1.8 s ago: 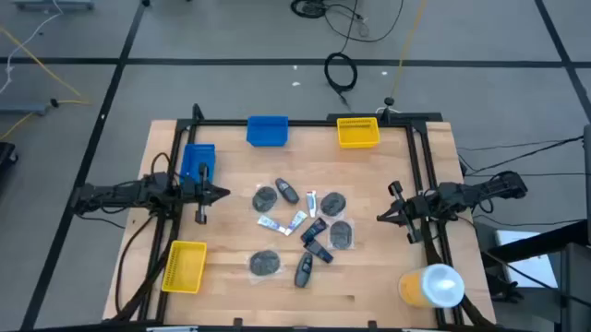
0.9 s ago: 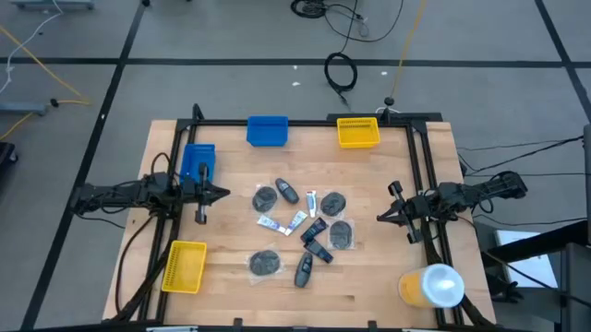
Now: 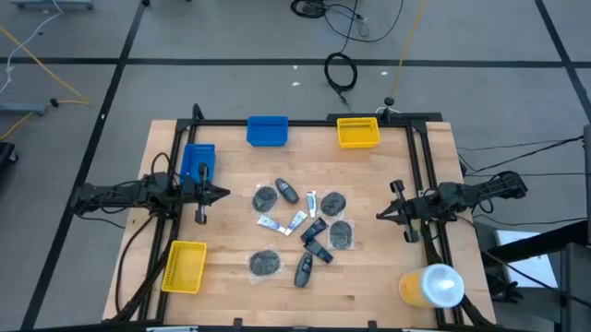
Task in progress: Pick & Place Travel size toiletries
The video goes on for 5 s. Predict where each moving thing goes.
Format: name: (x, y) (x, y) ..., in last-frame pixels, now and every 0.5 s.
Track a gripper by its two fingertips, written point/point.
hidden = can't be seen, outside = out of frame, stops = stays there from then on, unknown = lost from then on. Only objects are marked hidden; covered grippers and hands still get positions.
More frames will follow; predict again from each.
robot's left gripper: (231, 192)/(231, 192) (231, 192)/(231, 192) (230, 190)/(230, 190) (232, 182)/(232, 182) (252, 193)/(252, 194) (277, 211)/(277, 214) (282, 224)/(280, 237) (282, 226)/(282, 229) (246, 170)/(249, 174) (201, 151)/(205, 153) (202, 158)/(207, 159)
robot's right gripper: (376, 217)/(376, 217) (379, 208)/(379, 208) (379, 210)/(379, 210) (352, 188)/(352, 188) (350, 180)/(350, 180) (323, 210)/(323, 210) (321, 218)/(321, 218) stops

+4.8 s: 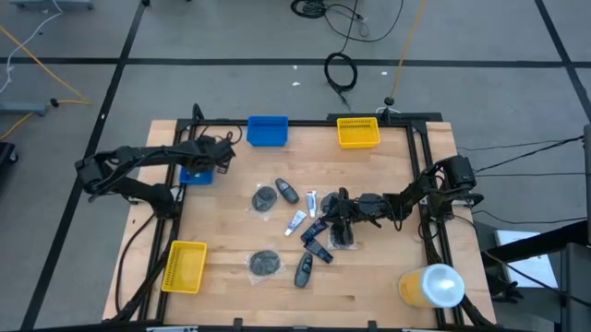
bagged round dark pad: (264, 198) (264, 198) (264, 198) (264, 198) (265, 200) (270, 205) (267, 200) (263, 145) (278, 125) (271, 131) (269, 133)
robot's left gripper: (201, 157)/(206, 158) (201, 157)/(210, 160) (217, 151)/(227, 155) (251, 175)/(258, 181) (256, 195)/(266, 200) (262, 200)/(263, 200) (261, 190)/(261, 190) (253, 138)/(253, 138) (267, 119)/(267, 119) (273, 127)/(273, 128) (274, 125)/(275, 135)

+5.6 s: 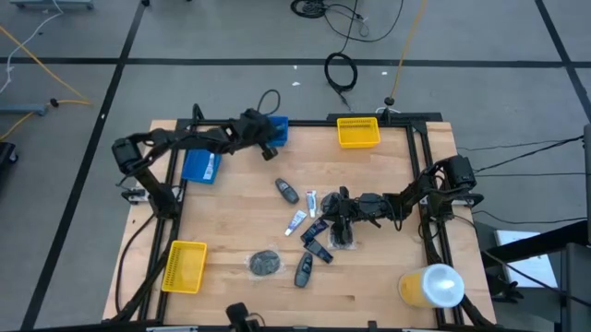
robot's left gripper: (273, 129)/(273, 130) (267, 127)/(273, 135) (270, 131)/(271, 133) (262, 121)/(262, 121) (270, 134)/(270, 136) (269, 124)/(273, 135) (270, 128)/(272, 131) (280, 140)/(280, 140) (290, 189)/(290, 189) (264, 188)/(264, 189) (260, 190)/(261, 190)
robot's right gripper: (321, 216)/(321, 216) (321, 216)/(321, 216) (321, 216)/(321, 216) (321, 216)/(321, 216) (321, 216)/(321, 216) (321, 215)/(321, 215) (321, 215)/(321, 215) (321, 215)/(321, 215) (317, 210)/(317, 208) (295, 202)/(298, 190) (280, 194)/(289, 177)

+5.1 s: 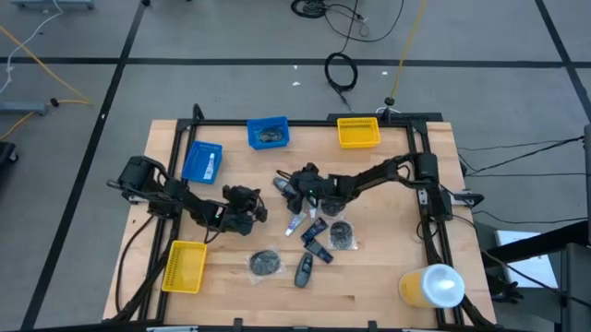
small dark gray bottle: (286, 188) (294, 173) (299, 164) hidden hidden hidden (357, 137) stops
robot's left gripper: (261, 190)/(261, 190) (262, 190)/(262, 190) (263, 191)/(263, 191) (263, 191)/(264, 191) (263, 191)/(264, 191) (263, 191)/(264, 191) (263, 191)/(264, 191) (272, 185)/(272, 185) (301, 183)/(303, 187) (298, 218)/(304, 232) (305, 222)/(313, 234)
robot's right gripper: (283, 192)/(292, 177) (286, 189)/(290, 179) (333, 146)/(339, 135) (358, 136)/(364, 126) (353, 140)/(358, 128) (358, 127)/(366, 113) (319, 172)/(324, 159) (329, 210)/(330, 196) (337, 211)/(339, 197) stops

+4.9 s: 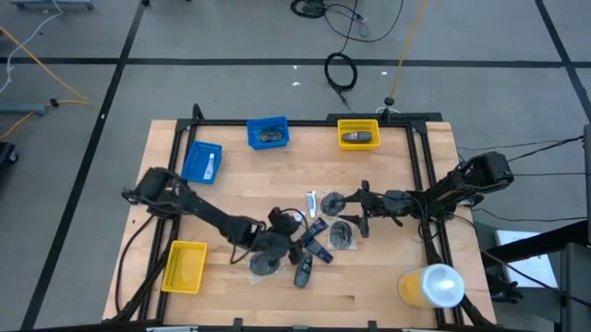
dark navy tube: (314, 231) (314, 231) (314, 231) (312, 225) (314, 222) (316, 219) hidden hidden hidden hidden (195, 264)
robot's left gripper: (304, 223)/(311, 236) (308, 222)/(314, 233) (309, 224)/(313, 236) (307, 219)/(313, 233) (310, 221)/(313, 227) (295, 221)/(299, 229) (226, 274)/(232, 277) (173, 277)/(181, 278) (179, 258)/(187, 260) (183, 259)/(191, 260) (179, 259)/(192, 262)

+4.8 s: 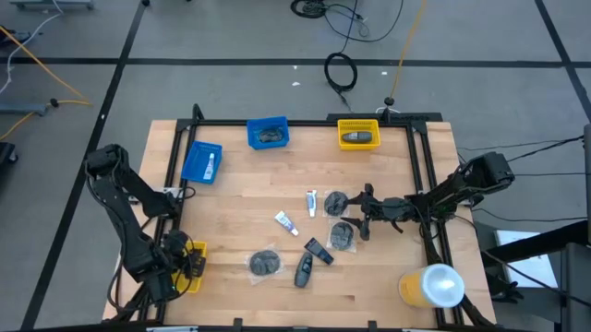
white toothpaste tube: (286, 222) (286, 222) (286, 222) (286, 222) (286, 222) (287, 224) (288, 227) (288, 223) (278, 206) (272, 196) hidden
robot's left gripper: (181, 259)/(193, 261) (177, 262)/(189, 265) (229, 213)/(235, 219) (264, 210)/(268, 217) (294, 200)/(296, 208) (298, 210)/(294, 225) (296, 220)/(291, 234) (297, 225)/(295, 231) (297, 210)/(297, 212) (257, 177)/(259, 178) (213, 154)/(215, 155)

